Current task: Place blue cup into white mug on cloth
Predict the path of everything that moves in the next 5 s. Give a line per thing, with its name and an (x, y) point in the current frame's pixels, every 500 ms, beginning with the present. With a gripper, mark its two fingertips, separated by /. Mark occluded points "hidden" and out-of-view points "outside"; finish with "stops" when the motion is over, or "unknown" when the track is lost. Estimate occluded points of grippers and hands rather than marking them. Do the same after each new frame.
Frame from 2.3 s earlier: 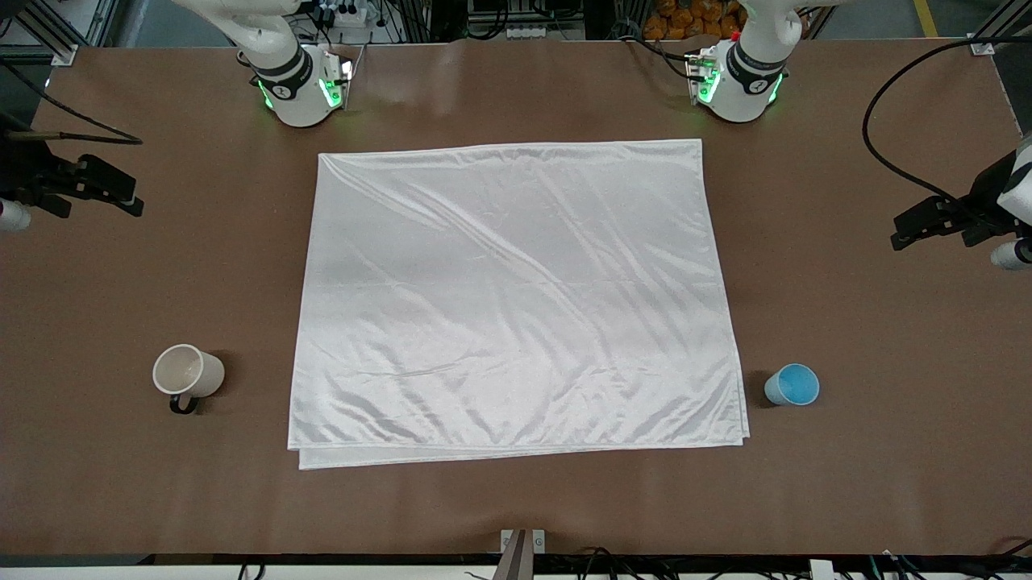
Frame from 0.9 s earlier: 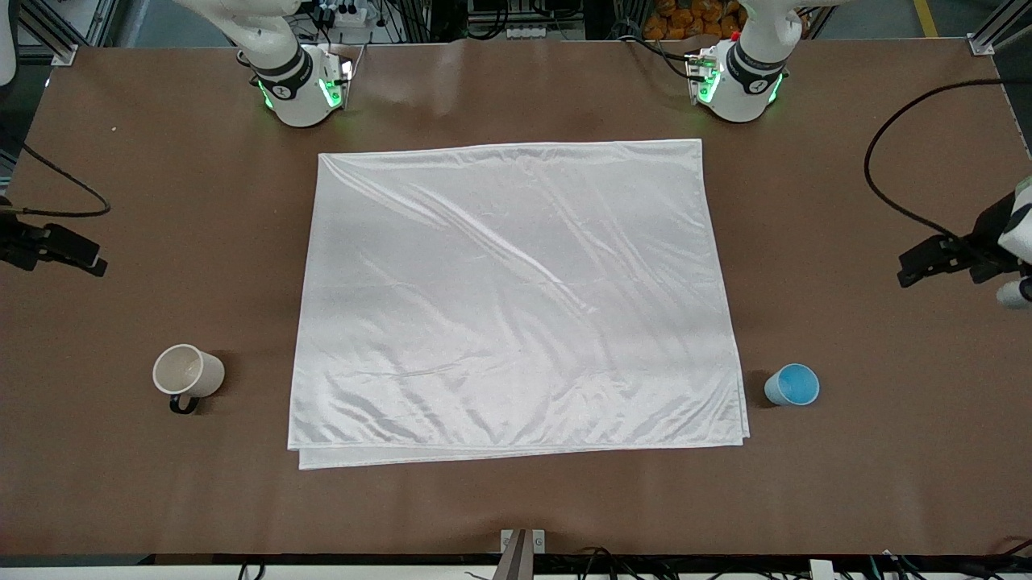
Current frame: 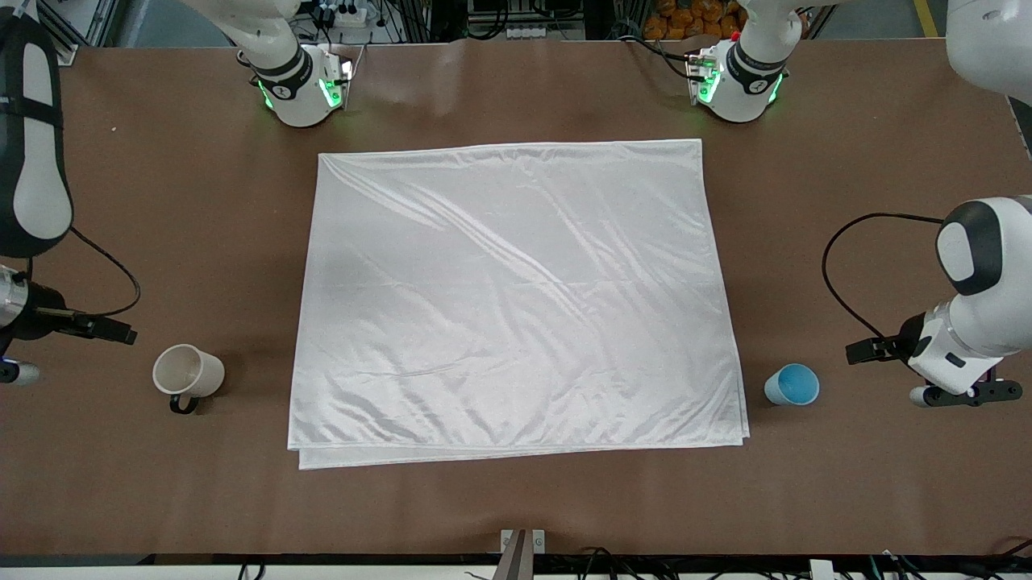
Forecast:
white mug: (189, 374) (189, 374) (189, 374) (189, 374) (190, 372) (193, 369) (211, 365) (266, 354) (363, 327) (440, 301) (472, 295)
blue cup: (792, 385) (792, 385) (792, 385) (792, 385) (792, 385) (792, 385) (792, 387) (794, 391) (801, 396) (815, 394) (818, 391)
robot's left gripper: (851, 360)/(903, 354) (834, 372)/(884, 367) (819, 378)/(867, 374) (811, 380)/(858, 377) (805, 384)/(846, 381) (798, 389)/(833, 387) (805, 389)/(819, 388) (811, 391)/(813, 391) (819, 396)/(821, 396) (836, 395)/(838, 395) (839, 393)/(841, 393)
robot's right gripper: (80, 329)/(131, 338) (102, 368)/(149, 377) (125, 387)/(170, 395) (140, 390)/(182, 399) (150, 392)/(189, 400) (175, 396)/(189, 397) (201, 395)/(210, 396) (240, 389)/(249, 389) (356, 359)/(366, 361) (431, 329)/(441, 330) (458, 333)/(467, 334)

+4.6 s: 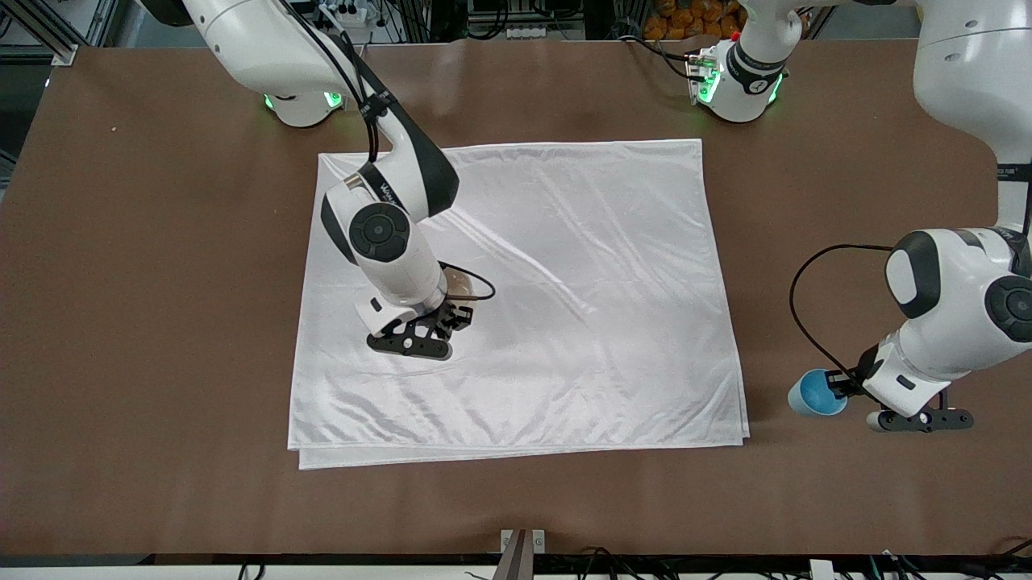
white mug: (453, 296) (477, 295) (486, 299) (495, 303) stops
blue cup: (818, 393) (818, 390) (810, 390) (801, 390) (764, 376) (708, 358) (621, 325) (558, 295) (533, 294) (508, 294) (495, 295)
robot's left gripper: (838, 394)/(839, 394) (839, 393)/(841, 393) (837, 395)/(839, 395) (824, 393)/(826, 393) (796, 381)/(798, 381) (727, 358)/(729, 358) (638, 324)/(640, 324) (576, 291)/(578, 291) (537, 274)/(538, 274) (512, 279)/(514, 279) (510, 285)/(511, 285)
robot's right gripper: (438, 328)/(448, 329) (467, 333)/(476, 334) (486, 331)/(495, 332) (477, 330)/(502, 334) (465, 338)/(505, 348) (361, 378)/(404, 389) (269, 404)/(316, 415) (180, 401)/(233, 404) (134, 376)/(192, 381) (102, 341)/(165, 347) (99, 253)/(164, 257)

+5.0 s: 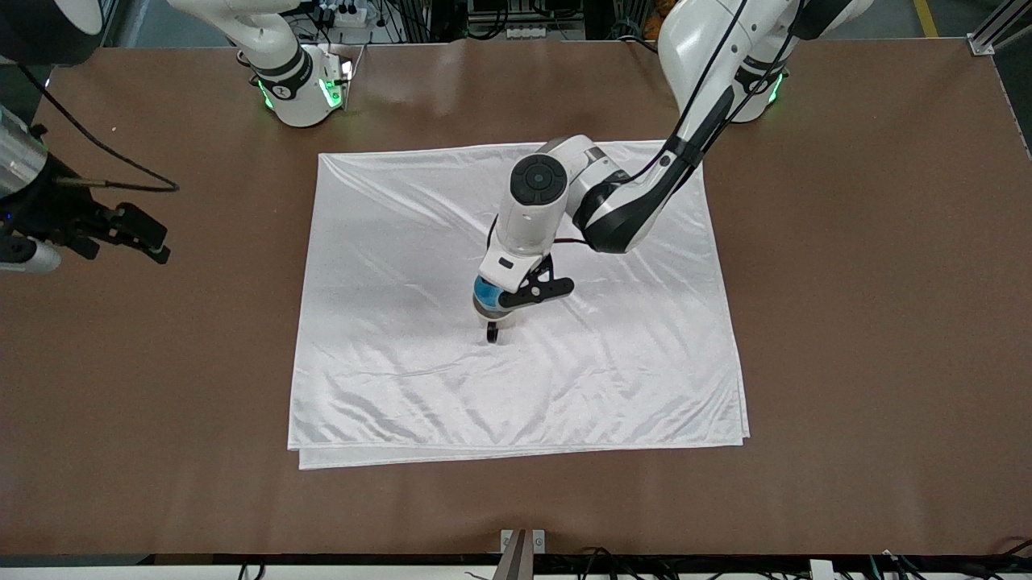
robot's left gripper: (510, 285)/(511, 285) (498, 292)/(520, 287) (509, 317)/(557, 303) (603, 339)/(657, 326) (711, 330)/(770, 317) (810, 316)/(870, 304) (848, 290)/(908, 274) (858, 266)/(919, 251) (862, 246)/(925, 233) (863, 233)/(924, 222) (877, 221)/(941, 212)
robot's right gripper: (99, 253)/(164, 257) (123, 218)/(189, 219) (125, 217)/(190, 216) (79, 206)/(145, 209) (75, 206)/(142, 207) (83, 207)/(148, 208) (90, 208)/(155, 209) stops

